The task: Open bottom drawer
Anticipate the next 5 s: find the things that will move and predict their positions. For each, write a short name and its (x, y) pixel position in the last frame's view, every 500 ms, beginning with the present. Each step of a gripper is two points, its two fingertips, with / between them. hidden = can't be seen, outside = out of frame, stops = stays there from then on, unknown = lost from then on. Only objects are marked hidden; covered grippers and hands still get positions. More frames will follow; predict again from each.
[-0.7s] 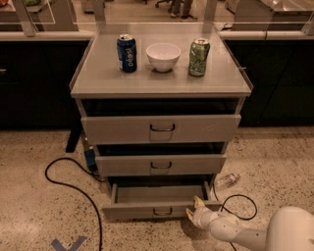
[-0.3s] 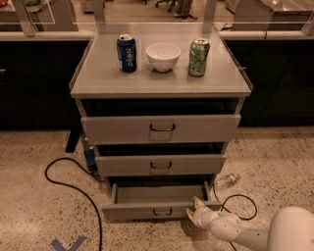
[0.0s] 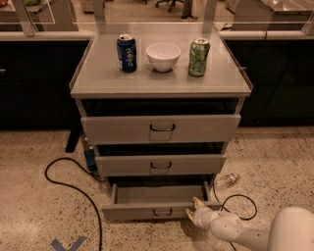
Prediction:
gray drawer with black handle: (161, 200) (162, 202) (162, 203) (162, 205) (162, 206) (162, 207) (162, 208) (162, 209) (162, 211) stops
white robot gripper: (194, 198)/(186, 209) (195, 199)/(187, 211) (195, 202)/(188, 213) (196, 205)/(189, 217) (196, 207)/(190, 219) (197, 209)/(190, 221) (197, 211)/(191, 223) (198, 214)/(192, 226) (198, 216)/(193, 228) (199, 218)/(193, 231) (200, 220)/(193, 232)

